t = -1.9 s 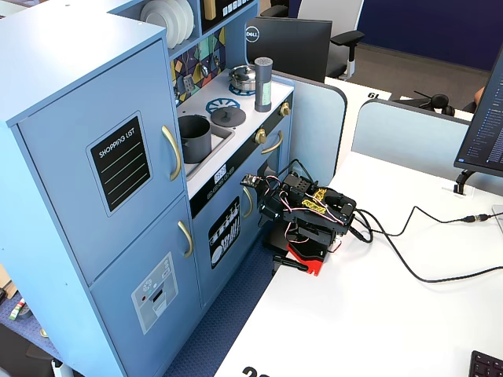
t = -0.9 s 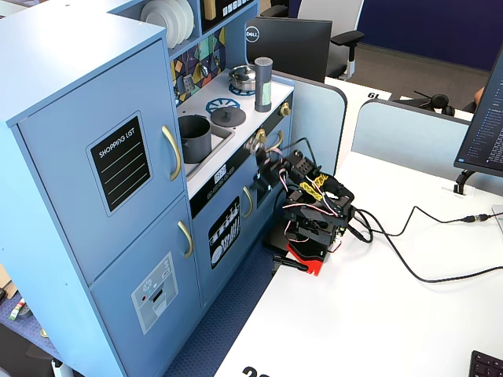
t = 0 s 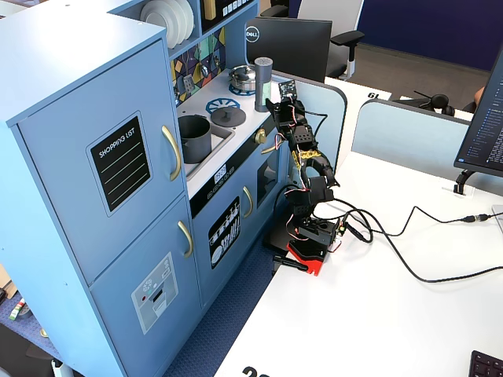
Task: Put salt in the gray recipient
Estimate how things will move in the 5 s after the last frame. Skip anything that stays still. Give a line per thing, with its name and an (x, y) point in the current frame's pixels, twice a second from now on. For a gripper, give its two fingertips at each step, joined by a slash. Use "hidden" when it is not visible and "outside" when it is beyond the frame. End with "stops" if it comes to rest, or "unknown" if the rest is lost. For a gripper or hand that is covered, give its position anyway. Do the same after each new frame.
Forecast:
gray salt shaker: (263, 85) (263, 85) (263, 85) (263, 85) (239, 86) (215, 86) (198, 95) (191, 101) (187, 103) (181, 104) (185, 110)
black robot gripper: (266, 99)/(279, 97) (250, 93)/(275, 84) (243, 85)/(270, 77) (238, 77)/(266, 74) (223, 75)/(244, 75) (207, 72)/(221, 75) (192, 79)/(194, 93) (187, 86)/(183, 103) (182, 87)/(179, 104) (175, 88)/(173, 105) (180, 96)/(177, 112)

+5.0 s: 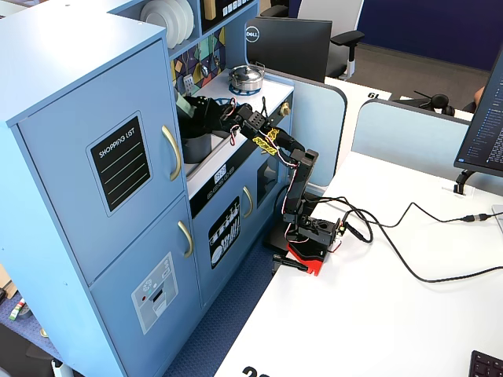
gray salt shaker: (185, 110) (181, 94) (234, 71) (250, 75) (259, 79) (262, 83) stops
black robot gripper: (180, 96)/(177, 112) (172, 76)/(172, 95) (222, 62)/(240, 62) (239, 69)/(256, 66) (248, 75)/(264, 70) (249, 77)/(267, 74) (252, 93)/(268, 90) (256, 119)/(268, 116) (261, 145)/(269, 141) (246, 199)/(250, 197) (258, 226)/(261, 223)

